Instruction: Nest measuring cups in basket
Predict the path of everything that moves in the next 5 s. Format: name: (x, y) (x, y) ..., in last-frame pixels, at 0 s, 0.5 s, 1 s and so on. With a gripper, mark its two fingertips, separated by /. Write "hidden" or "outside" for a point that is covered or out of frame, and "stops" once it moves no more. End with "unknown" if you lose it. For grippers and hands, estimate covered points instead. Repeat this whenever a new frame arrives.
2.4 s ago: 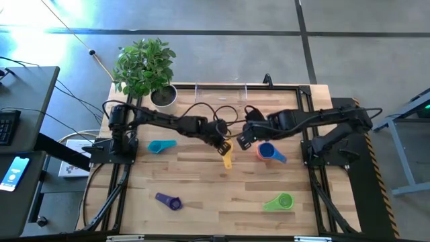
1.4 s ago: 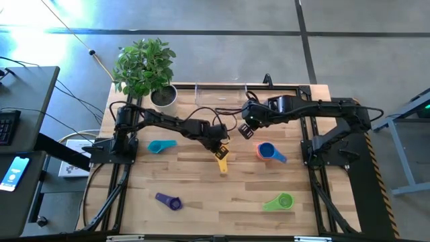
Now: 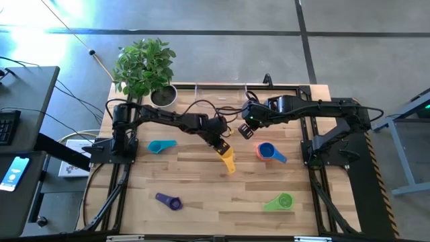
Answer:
robot's left gripper: (221, 147)/(223, 148) (220, 145)/(221, 146) (219, 146)/(220, 147) (219, 146)/(221, 148) (218, 144)/(221, 147) (217, 139)/(219, 141) (211, 131)/(214, 134) (187, 126)/(190, 129) (171, 129)/(175, 132) stops
robot's right gripper: (248, 122)/(249, 120) (247, 122)/(249, 120) (247, 122)/(249, 120) (247, 122)/(249, 120) (247, 122)/(249, 120) (247, 122)/(249, 120) (246, 127)/(248, 126) (239, 132)/(242, 128) (231, 138)/(234, 134) (227, 145)/(230, 141) (226, 148)/(229, 144)

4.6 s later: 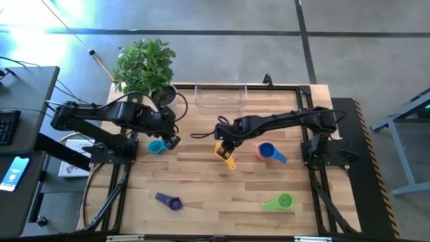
yellow measuring cup: (225, 155) (225, 155) (228, 156) (238, 146) (251, 131) (264, 129) (271, 142) (272, 150) stops
robot's right gripper: (226, 146)/(229, 143) (226, 148)/(229, 145) (228, 149)/(228, 149) (232, 145)/(232, 145) (244, 126)/(244, 126) (267, 115)/(267, 115) (269, 137)/(269, 137) (271, 143)/(271, 143) stops

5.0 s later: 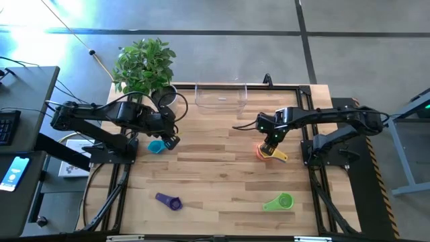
robot's right gripper: (268, 145)/(270, 143) (260, 148)/(263, 146) (266, 169)/(269, 169) (276, 184)/(279, 183) (283, 197)/(286, 197) (291, 209)/(294, 208) (289, 204)/(293, 203) (289, 207)/(296, 206) (290, 204)/(297, 203) (288, 203)/(294, 202) (293, 204)/(293, 204)

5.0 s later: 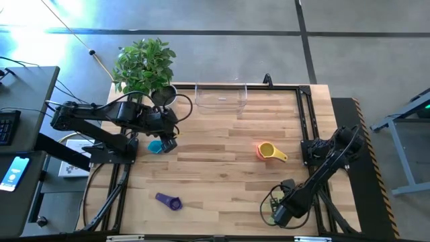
green measuring cup: (276, 208) (271, 208) (262, 193) (266, 164) (273, 150) stops
robot's right gripper: (293, 204)/(293, 204) (286, 198)/(286, 198) (272, 182)/(272, 182) (268, 151)/(268, 151) (267, 138)/(267, 138) (265, 141)/(265, 141) (265, 143)/(265, 143) (264, 143)/(263, 141) (264, 142)/(263, 140) (272, 143)/(272, 141) (282, 149)/(283, 147)

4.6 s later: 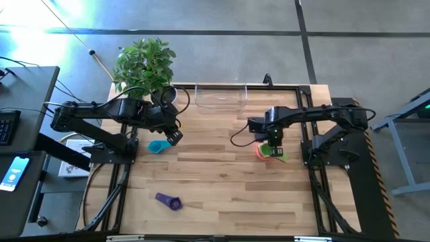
teal measuring cup: (161, 146) (161, 146) (161, 146) (161, 146) (161, 146) (161, 146) (161, 146) (166, 145) (179, 142) (201, 140) (214, 144)
robot's left gripper: (175, 124)/(179, 128) (175, 124)/(179, 128) (172, 125)/(176, 129) (163, 133)/(166, 137) (152, 135)/(156, 139) (155, 135)/(158, 139) (154, 139)/(157, 143) (154, 140)/(156, 143) (163, 141)/(163, 141) (198, 137)/(198, 137) (209, 146)/(209, 146)
robot's right gripper: (274, 145)/(274, 143) (281, 150)/(281, 148) (284, 144)/(284, 143) (270, 132)/(270, 130) (259, 117)/(260, 115) (259, 114)/(259, 112) (259, 114)/(259, 112) stops

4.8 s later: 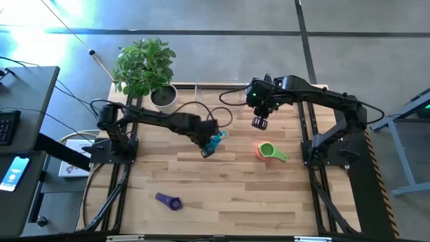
teal measuring cup: (214, 143) (213, 147) (213, 152) (213, 155) (213, 155) (213, 155) (213, 155) (213, 155) (213, 155) (214, 155) (217, 154)
robot's left gripper: (207, 142)/(207, 142) (208, 150)/(208, 151) (207, 150)/(207, 152) (206, 147)/(208, 149) (200, 139)/(202, 141) (189, 132)/(190, 135) (180, 124)/(182, 126) (175, 122)/(177, 124) stops
robot's right gripper: (256, 113)/(256, 111) (256, 113)/(256, 111) (256, 113)/(256, 111) (255, 114)/(255, 112) (247, 115)/(249, 110) (226, 118)/(226, 113) (208, 131)/(207, 125) (206, 144)/(205, 139) (207, 153)/(207, 148) (210, 155)/(209, 151) (214, 154)/(214, 154)

